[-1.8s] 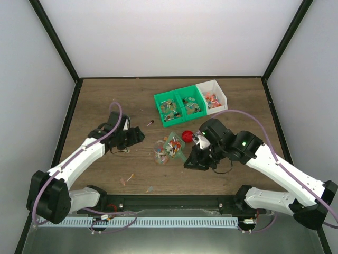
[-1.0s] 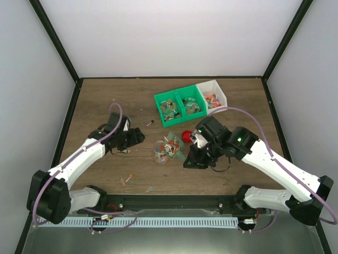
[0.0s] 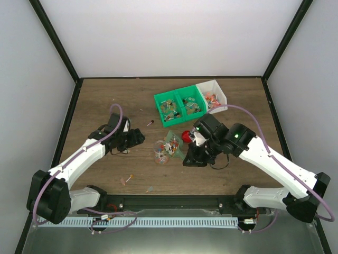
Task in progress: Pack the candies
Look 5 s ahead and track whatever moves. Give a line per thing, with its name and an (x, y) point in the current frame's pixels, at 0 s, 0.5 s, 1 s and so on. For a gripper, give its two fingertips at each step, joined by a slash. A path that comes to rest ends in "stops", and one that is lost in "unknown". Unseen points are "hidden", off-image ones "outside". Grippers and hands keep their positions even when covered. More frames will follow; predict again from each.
translucent green slotted scoop: (174, 145) (173, 143) (173, 145) (175, 145) (175, 144) (175, 144) (174, 144) (173, 143) (175, 138) (173, 141) (174, 142)
robot's right gripper: (184, 164)/(186, 164) (183, 161)/(185, 161) (183, 163)/(185, 164) (185, 163)/(187, 163) (185, 163)/(187, 164) (186, 163)/(188, 163) (183, 163)/(185, 163) (184, 162)/(186, 162) (185, 156)/(187, 156) (185, 160)/(186, 160) (185, 160)/(186, 160)

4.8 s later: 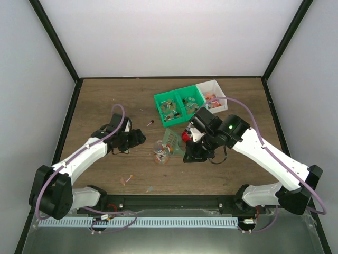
translucent green slotted scoop: (173, 142) (175, 142) (176, 141) (176, 138) (173, 124) (170, 112) (167, 108) (168, 107) stops
robot's left gripper: (133, 144)/(146, 139) (134, 143)/(146, 137) (133, 143)/(146, 137) (134, 142)/(147, 137) (155, 110)/(165, 108) (160, 112)/(163, 112) (162, 111)/(162, 111) (162, 103)/(166, 101) (162, 102)/(163, 101) (158, 102)/(159, 102) (158, 100)/(158, 99)
robot's right gripper: (185, 161)/(186, 161) (185, 161)/(186, 161) (185, 162)/(187, 162) (189, 156)/(190, 157) (179, 144)/(180, 145) (185, 132)/(186, 133) (185, 131)/(185, 132) (183, 128)/(184, 129) (184, 130)/(185, 131) (182, 122)/(184, 125) (182, 116)/(183, 120)

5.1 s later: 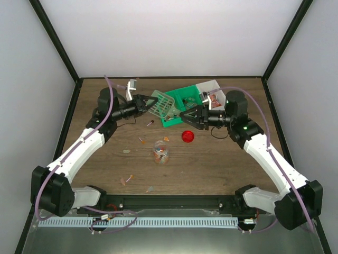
translucent green slotted scoop: (165, 106) (166, 107) (167, 107) (167, 107) (181, 102) (197, 100) (207, 100) (216, 99) (217, 99) (216, 108) (217, 109)
robot's left gripper: (158, 100)/(158, 100) (159, 101)/(159, 101) (160, 102)/(161, 102) (160, 102)/(161, 102) (152, 106)/(160, 99) (150, 106)/(167, 100) (151, 104)/(162, 101) (155, 108)/(161, 107) (157, 108)/(159, 107) stops
robot's right gripper: (181, 115)/(182, 118) (179, 112)/(180, 115) (179, 115)/(180, 118) (179, 118)/(179, 119) (187, 114)/(187, 116) (205, 104)/(206, 105) (209, 100)/(210, 102) (224, 97)/(224, 99) (221, 98)/(221, 100) (218, 108)/(219, 110) (219, 108)/(219, 110)

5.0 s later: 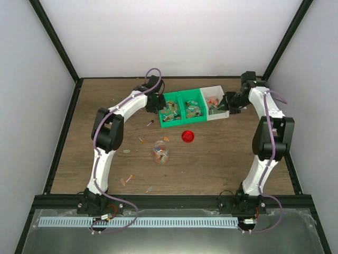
translucent green slotted scoop: (217, 108) (216, 108) (214, 105) (212, 100) (210, 95) (210, 97) (212, 97) (211, 94) (209, 91) (209, 91) (210, 95)
green and white candy bins: (193, 106) (193, 106) (191, 104) (190, 101) (189, 99) (190, 100) (190, 101) (190, 98) stops
robot's left gripper: (159, 108)/(161, 107) (159, 107)/(161, 106) (159, 106)/(160, 106) (159, 106)/(160, 105) (157, 104)/(158, 104) (157, 104)/(159, 103) (158, 104)/(159, 103) (160, 105)/(162, 104) (160, 100)/(161, 100) stops
robot's right gripper: (219, 108)/(219, 110) (215, 105)/(216, 107) (216, 106)/(217, 108) (212, 103)/(213, 104) (209, 101)/(210, 103) (209, 104)/(209, 105) (212, 104)/(212, 105) (216, 107)/(216, 109) (210, 99)/(210, 100) (208, 98)/(208, 99) (208, 103)/(208, 104)

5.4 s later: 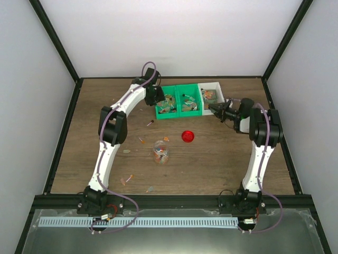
translucent green slotted scoop: (210, 98) (202, 96) (201, 96) (196, 102) (192, 109) (191, 109) (191, 109) (197, 114) (202, 120) (199, 128) (191, 133)
clear jar: (161, 152) (161, 152) (161, 152) (161, 152) (161, 152) (161, 152) (166, 148) (171, 143) (175, 141) stops
robot's left gripper: (157, 102)/(163, 99) (160, 104)/(166, 101) (160, 102)/(168, 98) (144, 105)/(157, 100) (133, 143)/(140, 140) (147, 164)/(153, 161) (154, 163)/(160, 159) (162, 153)/(168, 150) (153, 153)/(161, 150) (149, 156)/(158, 154) (150, 157)/(159, 156)
robot's right gripper: (208, 105)/(208, 107) (205, 105)/(204, 106) (204, 107)/(204, 108) (196, 114)/(196, 115) (196, 122)/(196, 123) (197, 121)/(197, 122) (197, 122)/(197, 123) (206, 122)/(206, 123) (208, 136)/(208, 137) (203, 145)/(204, 146) (195, 146)/(196, 147)

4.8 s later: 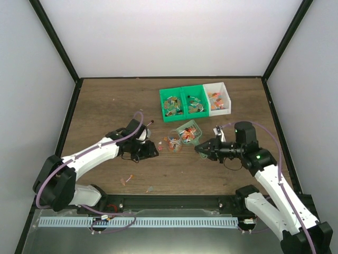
translucent green slotted scoop: (191, 135) (191, 135) (190, 139) (190, 139) (191, 138) (189, 139) (187, 141) (191, 140) (191, 139) (189, 137) (188, 137)
robot's left gripper: (150, 157)/(159, 155) (150, 157)/(158, 155) (148, 158)/(156, 157) (146, 159)/(154, 158) stops
robot's right gripper: (195, 149)/(196, 150) (195, 149)/(196, 150) (192, 153)/(193, 154) (193, 152)/(195, 153) (194, 151)/(195, 152) (190, 155)/(191, 156) (191, 155)/(192, 155) (193, 154)/(195, 154) (193, 152)/(194, 153) (191, 150)/(193, 151) (190, 149)/(191, 150)

